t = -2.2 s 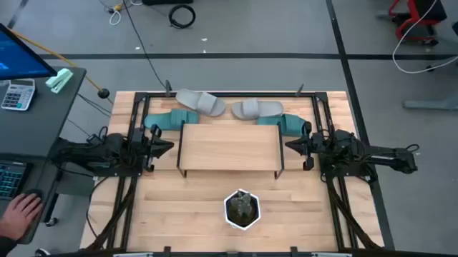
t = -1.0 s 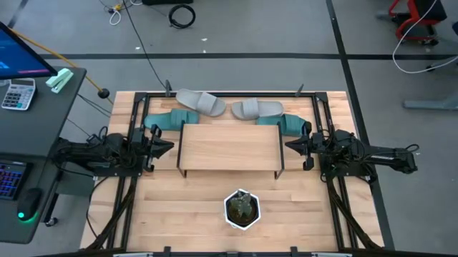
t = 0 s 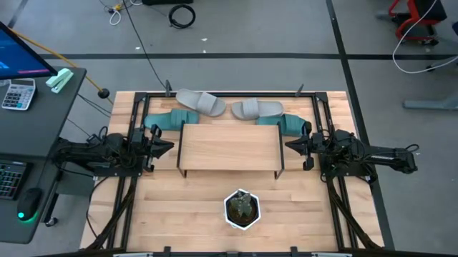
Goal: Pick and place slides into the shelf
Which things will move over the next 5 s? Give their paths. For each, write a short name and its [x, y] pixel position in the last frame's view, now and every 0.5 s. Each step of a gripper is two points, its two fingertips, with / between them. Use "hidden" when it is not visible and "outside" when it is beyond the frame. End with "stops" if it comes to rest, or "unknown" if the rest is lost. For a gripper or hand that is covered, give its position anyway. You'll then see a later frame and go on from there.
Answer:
robot's left gripper: [174, 144]/[174, 146] [174, 144]/[174, 146] [174, 144]/[174, 146] [174, 144]/[174, 146] [174, 144]/[174, 146] [174, 144]/[174, 146] [174, 144]/[174, 146] [174, 144]/[173, 145] [171, 137]/[171, 138] [171, 132]/[171, 133] [170, 129]/[169, 130]

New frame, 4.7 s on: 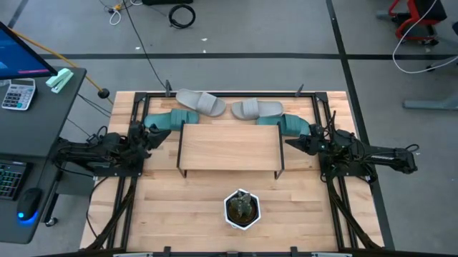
robot's left gripper: [171, 131]/[171, 132] [167, 123]/[166, 124] [167, 110]/[167, 111] [159, 104]/[163, 107] [154, 108]/[162, 113] stops
robot's right gripper: [285, 141]/[285, 141] [289, 134]/[289, 134] [298, 121]/[299, 121] [301, 120]/[302, 120] [298, 118]/[309, 115] [294, 129]/[306, 129] [295, 126]/[306, 126] [294, 124]/[305, 125] [295, 123]/[306, 125] [292, 123]/[303, 125] [288, 124]/[299, 126]

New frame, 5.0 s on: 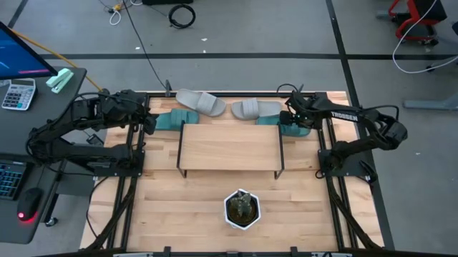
teal slide sandal: [283, 125] [283, 126] [281, 126] [281, 128] [283, 130] [282, 131] [280, 130] [277, 129] [281, 122] [288, 114] [285, 106]
robot's right gripper: [288, 124]/[299, 126] [289, 126]/[299, 129] [286, 129]/[293, 131] [288, 131]/[297, 134] [293, 134]/[303, 136] [288, 128]/[298, 131] [285, 126]/[293, 128] [289, 124]/[289, 124] [291, 116]/[291, 116] [298, 106]/[298, 106] [302, 89]/[302, 89]

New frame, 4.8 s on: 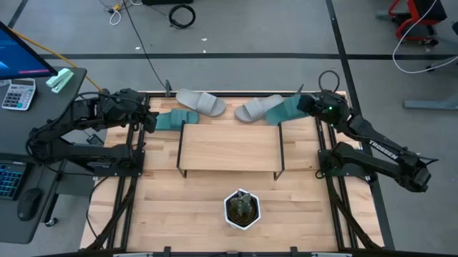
teal slide sandal: [292, 108] [276, 104] [259, 100] [246, 103] [239, 116] [235, 116] stops
robot's left gripper: [151, 108]/[159, 113] [152, 108]/[160, 113] [173, 105]/[178, 111] [197, 114]/[198, 120] [212, 121]/[213, 127] [213, 120]/[214, 127] [210, 122]/[212, 128] [201, 124]/[205, 129] [190, 127]/[195, 133] [183, 124]/[188, 130] [180, 124]/[185, 130]
robot's right gripper: [299, 99]/[299, 99] [301, 77]/[301, 77] [277, 68]/[277, 68] [254, 81]/[254, 81] [246, 89]/[246, 89] [249, 89]/[248, 88] [244, 89]/[247, 86] [239, 91]/[246, 88] [240, 94]/[248, 92] [242, 95]/[252, 95] [242, 97]/[251, 96]

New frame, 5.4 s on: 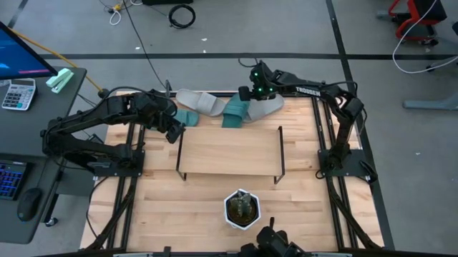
teal slide sandal: [235, 116] [235, 116] [234, 116] [232, 116] [232, 110] [237, 91] [231, 90] [218, 104] [204, 119] [202, 124] [200, 126]
robot's left gripper: [180, 124]/[185, 130] [180, 124]/[185, 130] [181, 124]/[185, 130] [181, 124]/[185, 130] [181, 124]/[185, 130] [181, 124]/[185, 130] [181, 124]/[185, 129] [179, 122]/[182, 127] [172, 116]/[175, 122] stops
robot's right gripper: [241, 99]/[251, 99] [243, 97]/[252, 97] [237, 99]/[245, 99] [239, 100]/[240, 100] [239, 95]/[240, 95] [249, 71]/[250, 71] [245, 64]/[246, 64] [230, 79]/[231, 79] [215, 93]/[215, 93] [211, 98]/[211, 99] [210, 101]/[210, 101]

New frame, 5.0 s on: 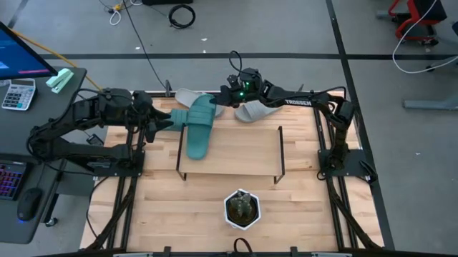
robot's right gripper: [210, 101]/[210, 101] [209, 102]/[210, 102] [207, 103]/[208, 103] [207, 103]/[208, 104] [208, 103]/[209, 104] [207, 105]/[208, 106] [207, 105]/[209, 106] [208, 109]/[211, 110] [207, 111]/[211, 112] [209, 111]/[214, 112] [207, 103]/[213, 105]

